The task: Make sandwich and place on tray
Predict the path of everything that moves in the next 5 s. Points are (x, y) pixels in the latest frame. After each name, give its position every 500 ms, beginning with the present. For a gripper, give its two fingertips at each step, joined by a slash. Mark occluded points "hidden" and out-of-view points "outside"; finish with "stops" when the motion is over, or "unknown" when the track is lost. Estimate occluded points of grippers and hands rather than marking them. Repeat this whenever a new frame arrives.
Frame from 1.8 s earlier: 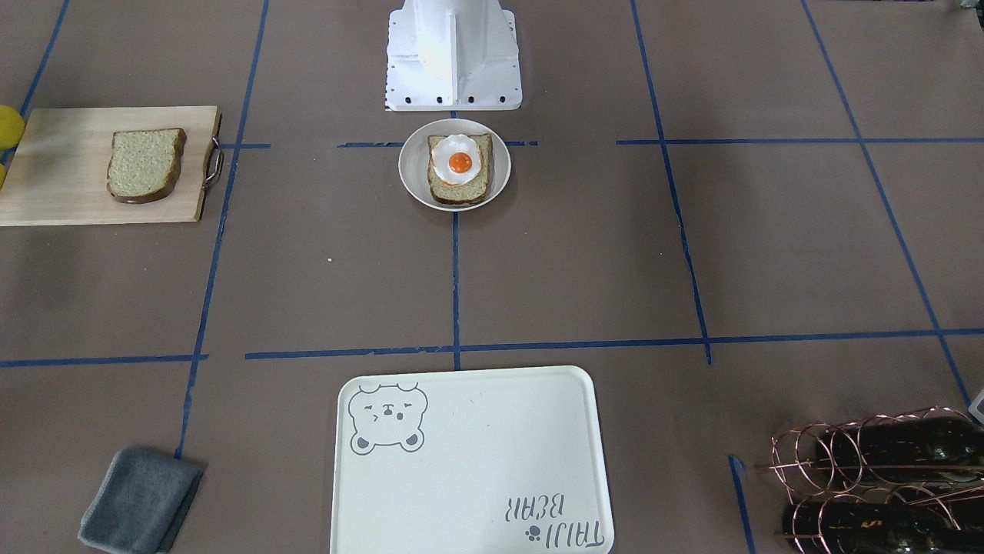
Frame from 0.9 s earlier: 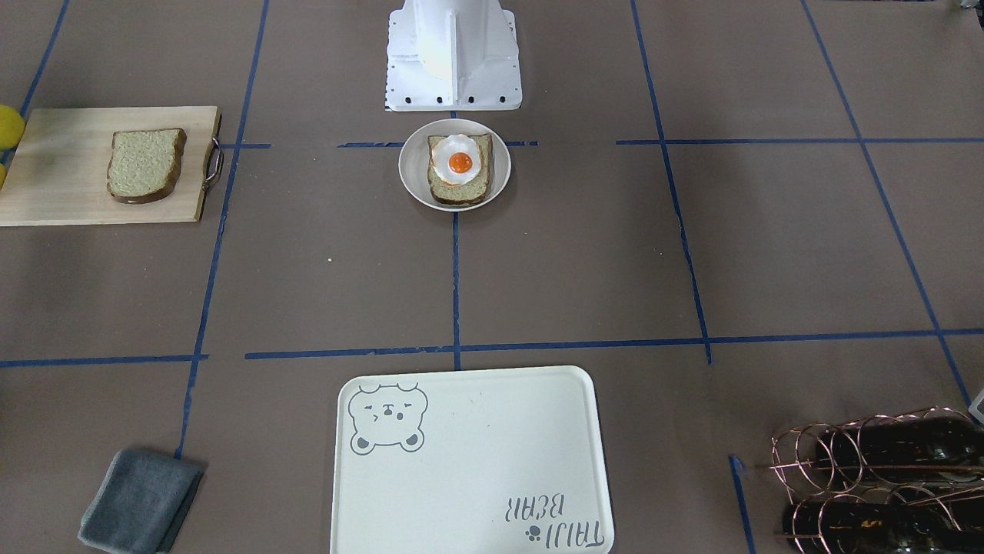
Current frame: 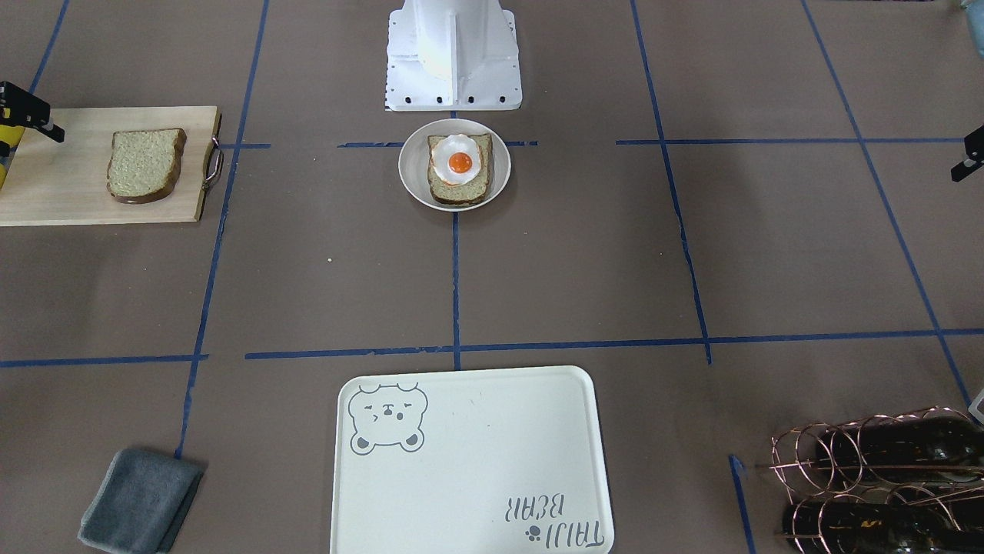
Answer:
plain bread slice: (146, 165) (146, 165) (146, 165) (146, 165) (147, 164) (149, 164) (152, 164) (168, 162) (244, 155) (319, 148) (383, 144)
robot's right gripper: (60, 138)/(9, 152) (107, 146)/(60, 158) (129, 150)/(87, 158) (127, 157)/(89, 162) (124, 161)/(101, 165) (126, 160)/(103, 164) (118, 162)/(115, 162) (126, 154)/(123, 155) (179, 140)/(178, 141) (307, 134)/(306, 135) (409, 130)/(408, 130)

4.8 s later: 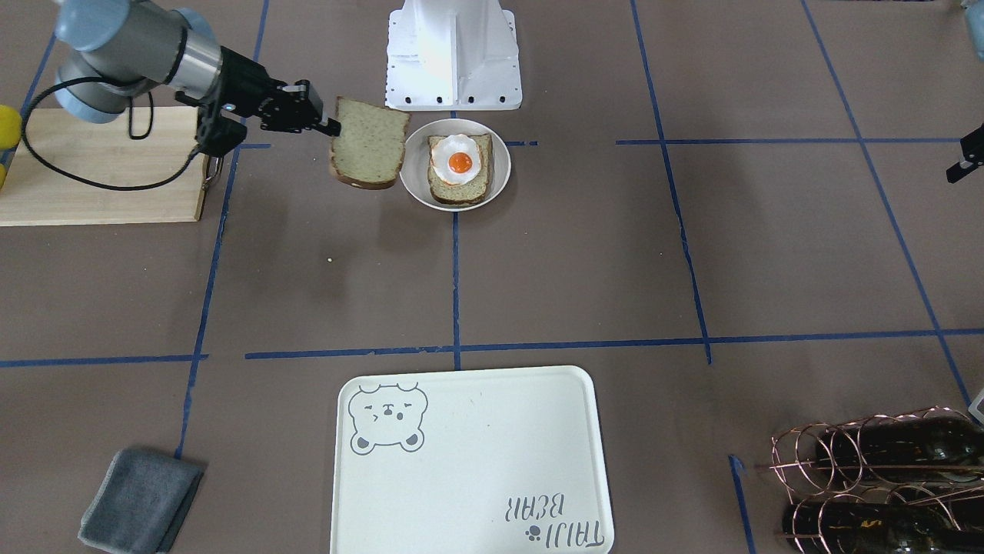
plain bread slice: (369, 143) (409, 145) (449, 147) (459, 149) stops
robot's left gripper: outside/(952, 179) outside/(951, 179) outside/(951, 179) outside/(951, 179) outside/(927, 182) (829, 209)/(783, 191) (651, 168)/(616, 159) (552, 158)/(532, 155) (527, 157)/(510, 156) (519, 152)/(504, 151) (515, 152)/(502, 151)
robot's right gripper: (387, 131)/(386, 131) (423, 135)/(422, 136) (434, 138)/(433, 139) (433, 142)/(430, 143) (435, 141)/(414, 150) (359, 171)/(324, 178) (285, 192)/(248, 195) (242, 195)/(205, 200) stops

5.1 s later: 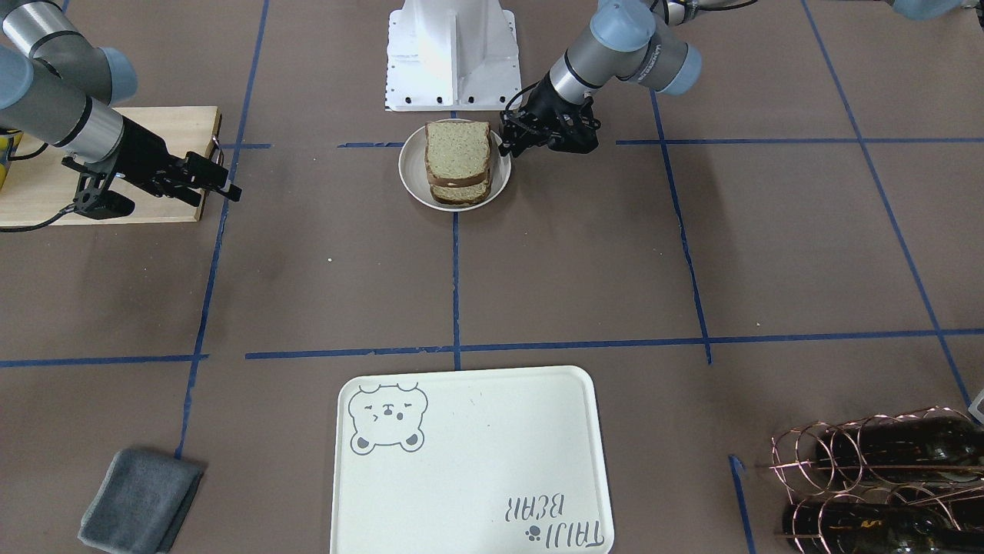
plain bread slice: (458, 152) (458, 152) (458, 152) (458, 152) (452, 154) (439, 201) (424, 264) (419, 331) (454, 411) (457, 421) (461, 430)
round white plate: (454, 165) (454, 165) (454, 165) (454, 165) (450, 166) (440, 213) (428, 277) (425, 344) (461, 422) (464, 431) (466, 441)
sandwich base bread slice: (460, 169) (460, 169) (460, 169) (460, 169) (455, 170) (446, 216) (435, 278) (432, 342) (466, 417) (468, 426) (471, 435)
robot's left gripper: (513, 153)/(502, 152) (509, 155)/(500, 154) (508, 157)/(501, 156) (504, 158)/(497, 157) (497, 155)/(495, 155) (464, 148)/(462, 148) (446, 195)/(444, 196) (451, 293)/(450, 294) (477, 359)/(476, 362) (484, 382)/(483, 384) (488, 379)/(481, 392)

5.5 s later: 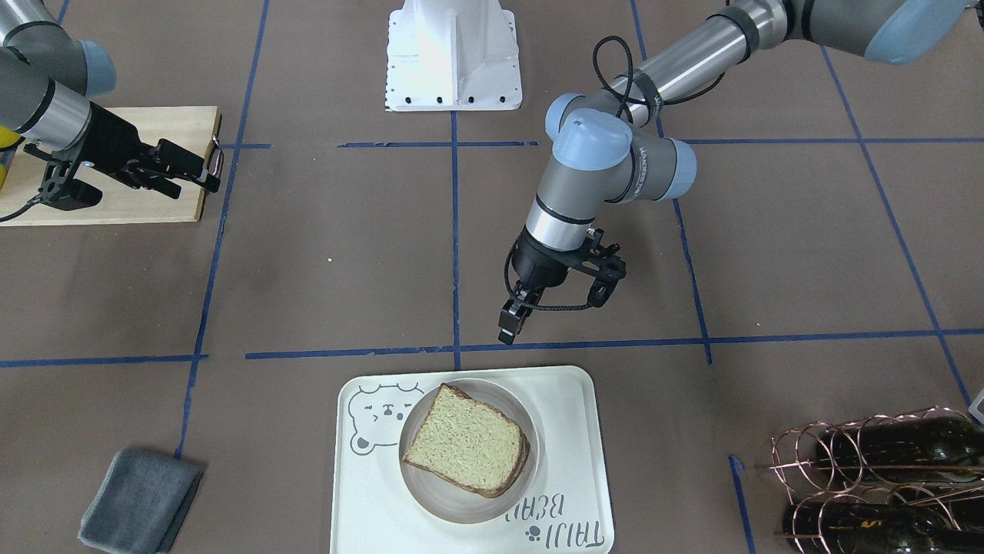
robot's left gripper: (511, 334)/(504, 344) (584, 250)/(571, 252) (722, 229)/(699, 222) (888, 218)/(860, 208) outside/(970, 188) outside/(963, 155) outside outside outside outside outside
robot's right gripper: (219, 189)/(182, 195) (167, 202)/(127, 210) (54, 221)/(1, 233) outside outside outside outside outside outside outside outside

